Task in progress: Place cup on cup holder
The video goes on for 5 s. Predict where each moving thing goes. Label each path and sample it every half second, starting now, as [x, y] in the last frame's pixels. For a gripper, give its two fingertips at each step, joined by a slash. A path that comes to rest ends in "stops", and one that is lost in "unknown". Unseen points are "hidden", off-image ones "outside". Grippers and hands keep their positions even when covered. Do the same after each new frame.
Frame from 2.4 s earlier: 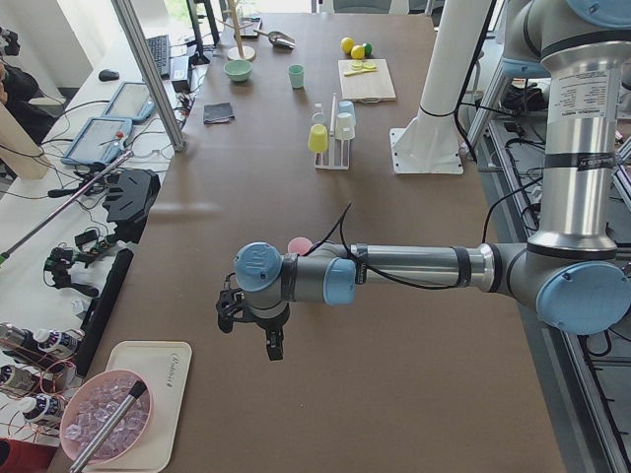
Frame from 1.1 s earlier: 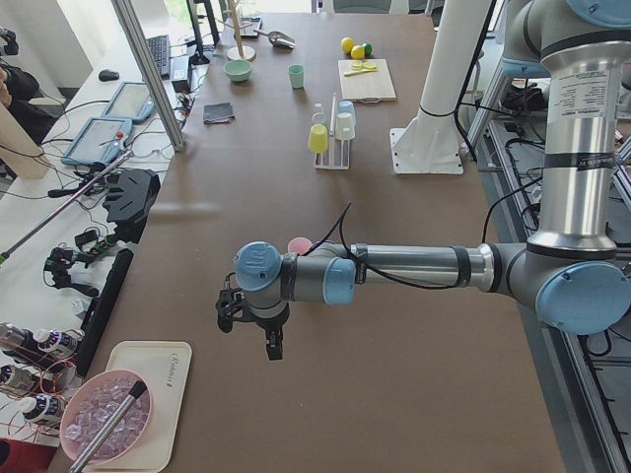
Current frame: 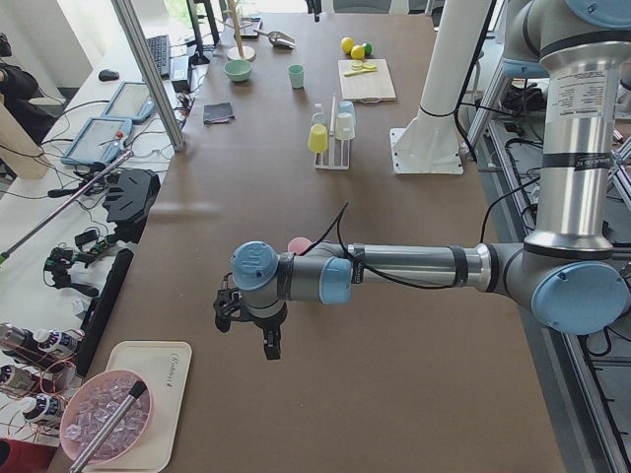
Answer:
robot's left gripper: [277, 352]/[276, 317] [268, 347]/[270, 312] [242, 301]/[246, 271] [233, 274]/[239, 247] [245, 258]/[252, 233] [263, 247]/[271, 224] [265, 245]/[273, 223] [266, 249]/[275, 228] [274, 253]/[283, 233] [280, 257]/[290, 237] [286, 261]/[296, 240]
robot's right gripper: [317, 22]/[310, 15] [313, 22]/[307, 13] [309, 42]/[301, 33] [304, 55]/[294, 46] [297, 59]/[287, 50] [292, 63]/[282, 54] [288, 70]/[277, 61] [292, 75]/[277, 68] [297, 78]/[281, 73] [302, 82]/[285, 78] [305, 83]/[289, 80]

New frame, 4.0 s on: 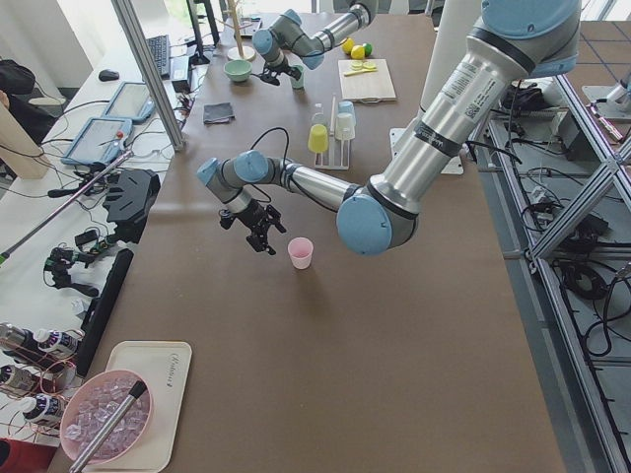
pink cup: [301, 252] [301, 252] [301, 252] [301, 252] [302, 253] [302, 253] [302, 252] [295, 240] [287, 227] [277, 214] [262, 200]
robot's left gripper: [274, 253]/[284, 233] [280, 257]/[290, 237] [287, 261]/[297, 240] [295, 264]/[305, 244] [297, 266]/[308, 246] [301, 269]/[312, 249] [300, 271]/[312, 252] [303, 266]/[312, 251] [288, 251]/[298, 236] [271, 234]/[283, 219] [242, 230]/[255, 217]

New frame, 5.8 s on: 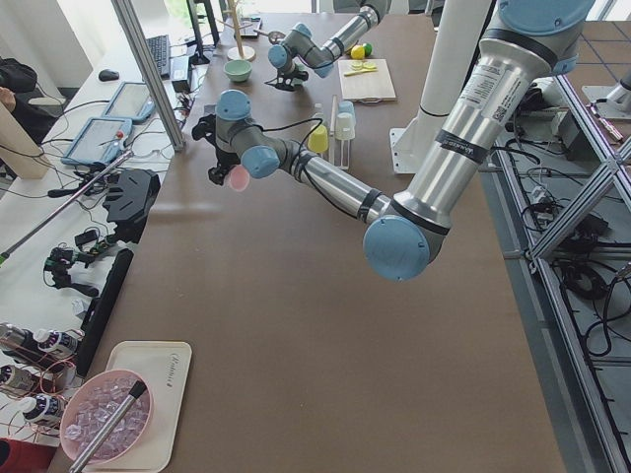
pink cup: [238, 177] [251, 136] [266, 98] [294, 94] [321, 89] [338, 90] [341, 98] [344, 105] [346, 109] stops
green cup: [296, 76] [295, 70] [295, 63] [300, 54] [304, 46] [307, 39] [307, 36] [307, 32] [306, 28] [307, 33] [314, 57]
robot's left gripper: [224, 176]/[237, 163] [234, 132]/[248, 120] [262, 100]/[277, 89] [291, 84]/[306, 72] [319, 85]/[333, 73] [331, 99]/[345, 89] [336, 107]/[350, 98] [336, 109]/[350, 100] [336, 112]/[350, 103] [335, 113]/[348, 104] [331, 115]/[344, 106]
robot's right gripper: [305, 80]/[292, 77] [305, 78]/[293, 76] [302, 67]/[290, 64] [304, 55]/[292, 52] [312, 50]/[300, 46] [314, 46]/[301, 43] [322, 46]/[309, 45] [321, 46]/[306, 47] [315, 36]/[299, 35] [308, 40]/[293, 40] [322, 70]/[307, 71]

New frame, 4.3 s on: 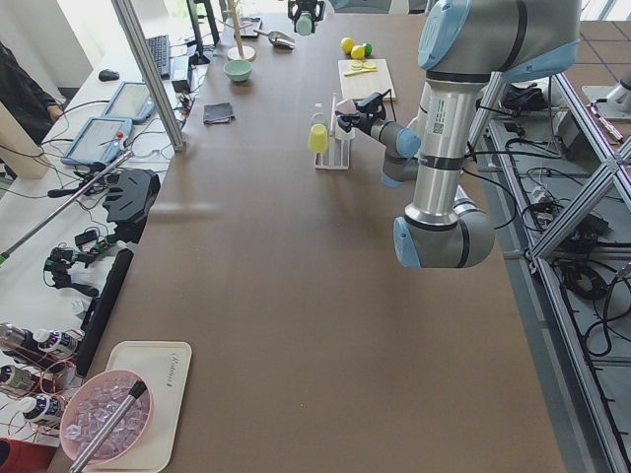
pink cup: [346, 109] [344, 110] [341, 111] [340, 114] [341, 117] [343, 124] [345, 133] stops
green cup: [305, 25] [311, 48] [318, 72] [309, 80] [308, 88] [311, 93] [316, 98] [318, 102] [318, 106] stops
robot's left gripper: [336, 113]/[349, 103] [332, 115]/[345, 106] [330, 114]/[343, 105] [330, 116]/[343, 106] [331, 120]/[343, 111] [330, 121]/[348, 109] [323, 110]/[341, 97] [292, 100]/[312, 91] [262, 123]/[283, 116] [249, 150]/[270, 142] [244, 172]/[265, 162]
robot's right gripper: [310, 34]/[295, 34] [315, 59]/[300, 60] [325, 78]/[310, 79] [313, 85]/[298, 83] [310, 94]/[296, 92] [317, 102]/[303, 100] [320, 105]/[306, 103] [325, 107]/[310, 105] stops

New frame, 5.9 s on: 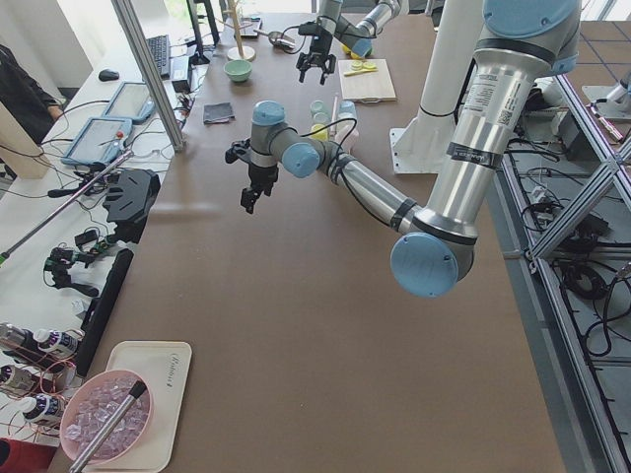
robot's left gripper: [248, 218]/[264, 202] [253, 275]/[265, 251] [279, 332]/[286, 301] [294, 370]/[297, 332] [301, 375]/[302, 336] [291, 350]/[289, 313] [295, 342]/[292, 307] [299, 348]/[294, 312] [299, 351]/[295, 316] stops
robot's right gripper: [319, 80]/[300, 78] [317, 63]/[305, 58] [316, 40]/[312, 33] [318, 21]/[324, 14] [324, 13]/[328, 6] stops

